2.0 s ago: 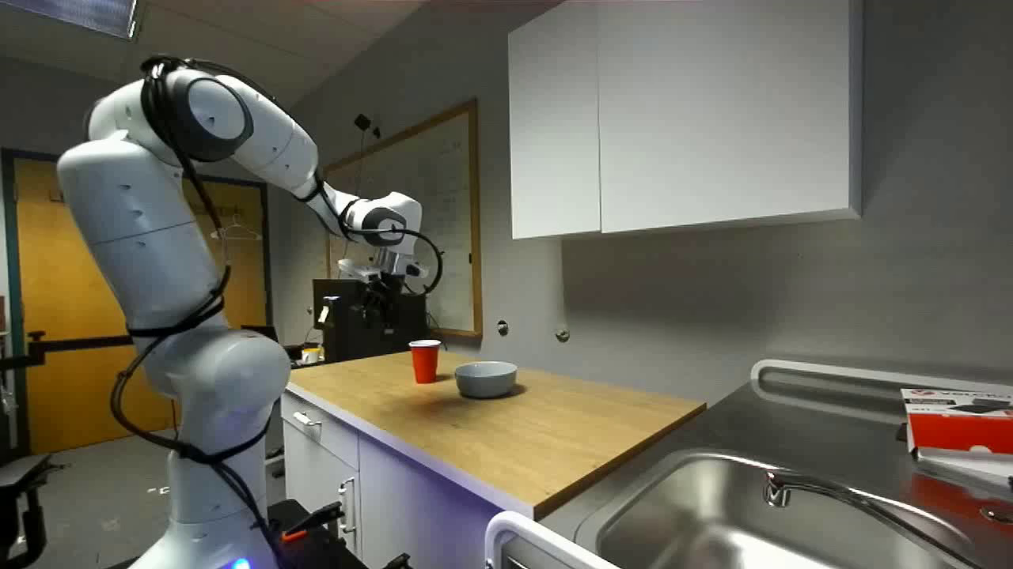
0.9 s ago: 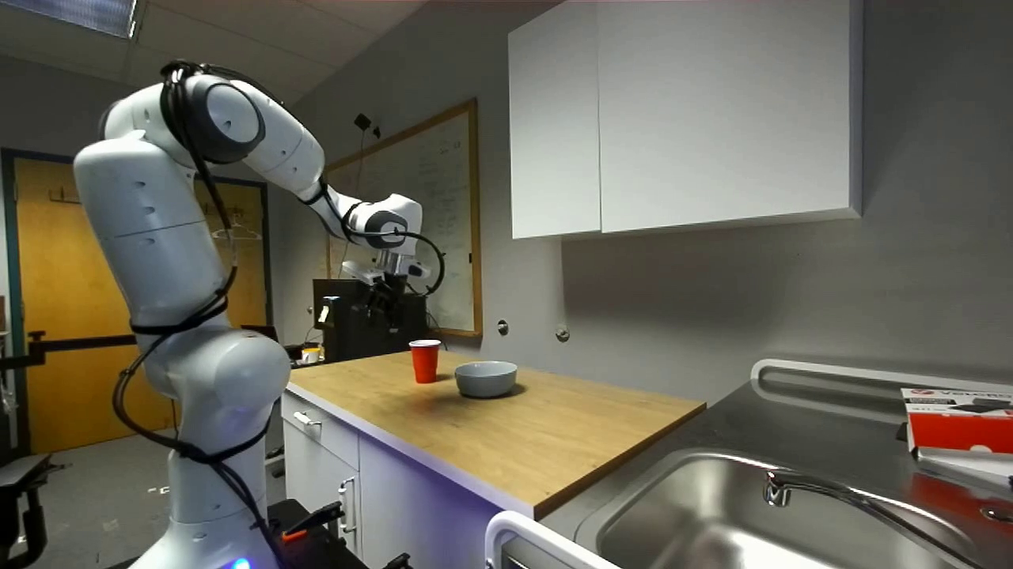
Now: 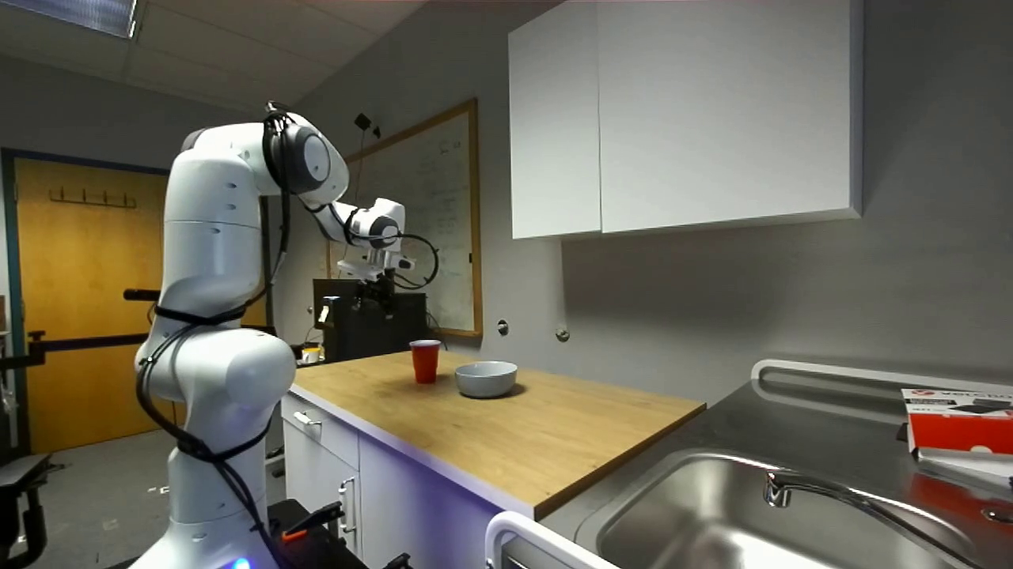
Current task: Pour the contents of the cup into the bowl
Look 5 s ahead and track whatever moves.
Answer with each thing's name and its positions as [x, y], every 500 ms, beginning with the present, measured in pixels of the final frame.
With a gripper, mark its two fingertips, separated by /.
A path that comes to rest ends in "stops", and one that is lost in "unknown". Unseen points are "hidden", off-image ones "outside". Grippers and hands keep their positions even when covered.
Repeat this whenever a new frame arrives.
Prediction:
red plastic cup: [424, 360] [424, 360] [424, 360] [424, 360] [424, 360] [420, 360] [417, 359] [416, 357] [421, 348] [435, 328] [453, 320]
gripper: [386, 325]/[365, 317] [388, 323]/[364, 319] [408, 325]/[384, 324] [426, 327]/[403, 327] [420, 340]/[398, 339] [416, 350]/[398, 348] [409, 347]/[404, 346] [410, 341]/[409, 341] [414, 334]/[413, 333] [430, 312]/[429, 311] [449, 303]/[448, 303]

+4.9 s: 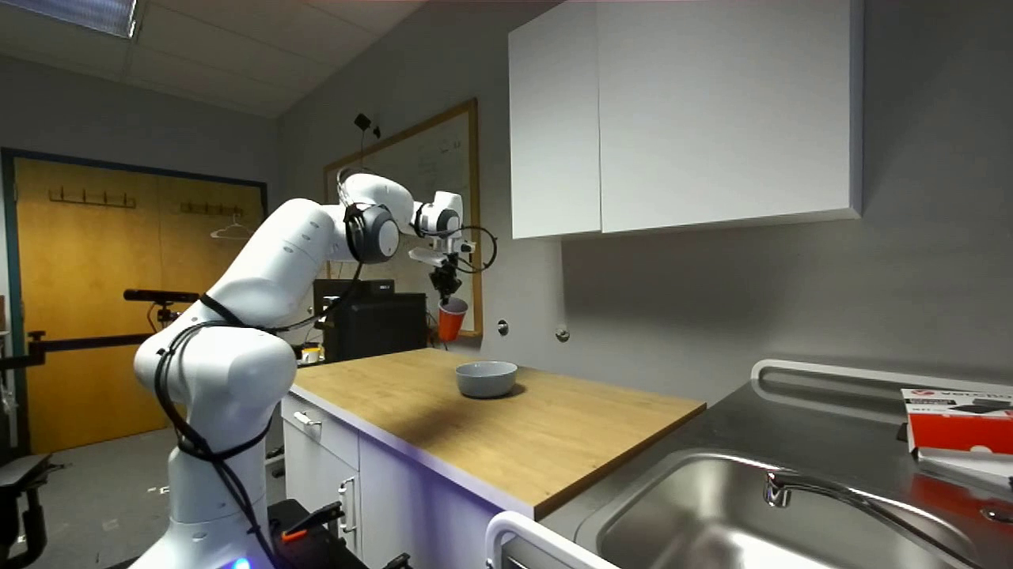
gripper: [446, 303]/[445, 303] [462, 309]/[461, 308] [461, 314]/[460, 314] [451, 323]/[450, 322] [450, 313]/[450, 312] [449, 307]/[448, 306] [442, 301]/[441, 300] [432, 290]/[431, 289] [441, 313]/[440, 312] [433, 319]/[432, 318] [426, 314]/[425, 313]

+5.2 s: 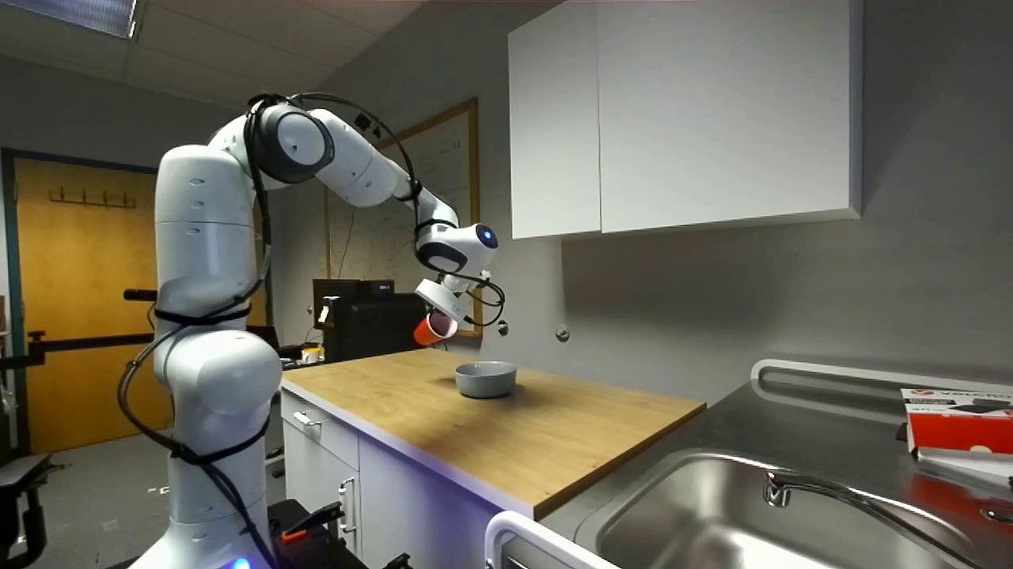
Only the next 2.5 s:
red plastic cup: [434, 327] [440, 323] [447, 318] [457, 314] [463, 313] [469, 316]
gripper: [430, 315]/[428, 314] [438, 311]/[437, 310] [448, 305]/[447, 304] [460, 304]/[460, 303] [468, 303]/[467, 302] [476, 311]/[475, 309]

